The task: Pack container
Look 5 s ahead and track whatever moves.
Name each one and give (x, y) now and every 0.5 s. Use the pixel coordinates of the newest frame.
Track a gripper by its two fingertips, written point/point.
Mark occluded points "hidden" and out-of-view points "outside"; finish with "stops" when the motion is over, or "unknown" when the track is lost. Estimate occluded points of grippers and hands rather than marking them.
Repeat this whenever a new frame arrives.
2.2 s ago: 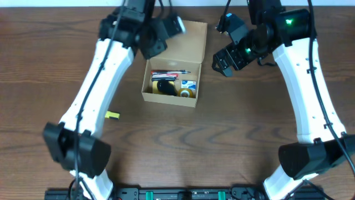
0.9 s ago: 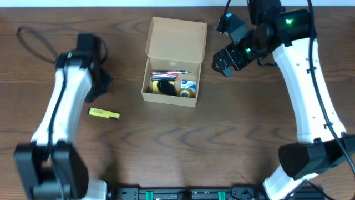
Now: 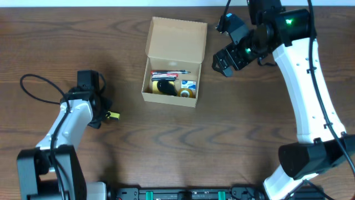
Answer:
yellow highlighter: (104, 113) (105, 113) (106, 112) (107, 51) (145, 43) (162, 60) (163, 72) (164, 80) (165, 86) stops
robot's left gripper: (96, 120)/(103, 107) (101, 119)/(105, 109) (104, 115)/(105, 111) (101, 51)/(105, 49) (155, 34)/(158, 37) (165, 57)/(166, 61) (171, 72)/(171, 77) (169, 77)/(170, 82) (167, 83)/(167, 88) (166, 86)/(167, 90) (167, 79)/(168, 83)

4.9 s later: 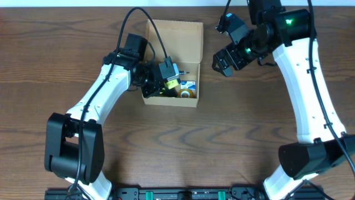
yellow highlighter: (164, 88) hidden hidden hidden (168, 79) stops
robot's left gripper: (166, 85)/(167, 89) (169, 70)/(169, 74) (172, 74)/(172, 78) (170, 77)/(170, 81) (169, 73)/(170, 83) (173, 43)/(173, 43) (147, 23)/(147, 24) (102, 28)/(103, 28) (131, 43)/(131, 43) (138, 37)/(139, 37) (138, 31)/(139, 31)
robot's right gripper: (214, 67)/(236, 51) (214, 67)/(236, 51) (214, 67)/(236, 51) (214, 67)/(236, 51) (214, 67)/(236, 51) (214, 67)/(236, 51) (214, 67)/(236, 51) (215, 67)/(238, 51) (213, 60)/(236, 43) (224, 26)/(224, 26) (214, 39)/(214, 39)

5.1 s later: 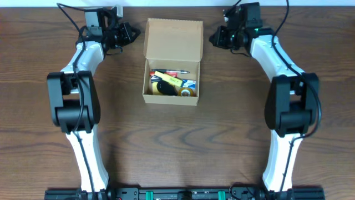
cardboard box with hinged lid: (173, 62) (173, 62) (172, 63) (171, 74) (171, 82) stops
robot's left gripper: (139, 32)/(140, 32) (150, 35)/(150, 35) (152, 32)/(152, 32) (149, 15)/(149, 15) (145, 20)/(145, 20) (149, 44)/(149, 44) (147, 85)/(148, 85) (147, 93)/(147, 93) (146, 93)/(146, 93) (142, 86)/(142, 86) (140, 133)/(140, 134)
robot's right gripper: (209, 39)/(209, 39) (195, 40)/(195, 40) (193, 38)/(193, 38) (198, 49)/(198, 49) (197, 69)/(197, 69) (209, 58)/(209, 58) (198, 66)/(198, 66) (189, 78)/(189, 78) (190, 95)/(190, 95) (197, 80)/(197, 80) (220, 119)/(220, 119)

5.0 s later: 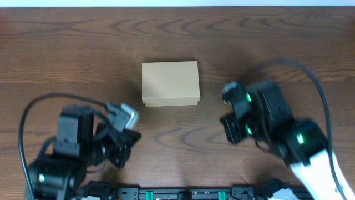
robot's left gripper: (140, 133)/(140, 134) (141, 150)/(154, 160) (129, 148)/(151, 156) (106, 150)/(133, 154) (89, 129)/(118, 129) (87, 127)/(114, 123) (90, 133)/(115, 128) stops
robot's right gripper: (220, 119)/(220, 119) (219, 147)/(240, 139) (217, 148)/(241, 139) (217, 148)/(241, 139) (217, 148)/(241, 139) (217, 148)/(241, 139) (217, 148)/(241, 139) (217, 148)/(241, 139) (217, 146)/(242, 133) (216, 151)/(237, 131) (215, 150)/(237, 133)

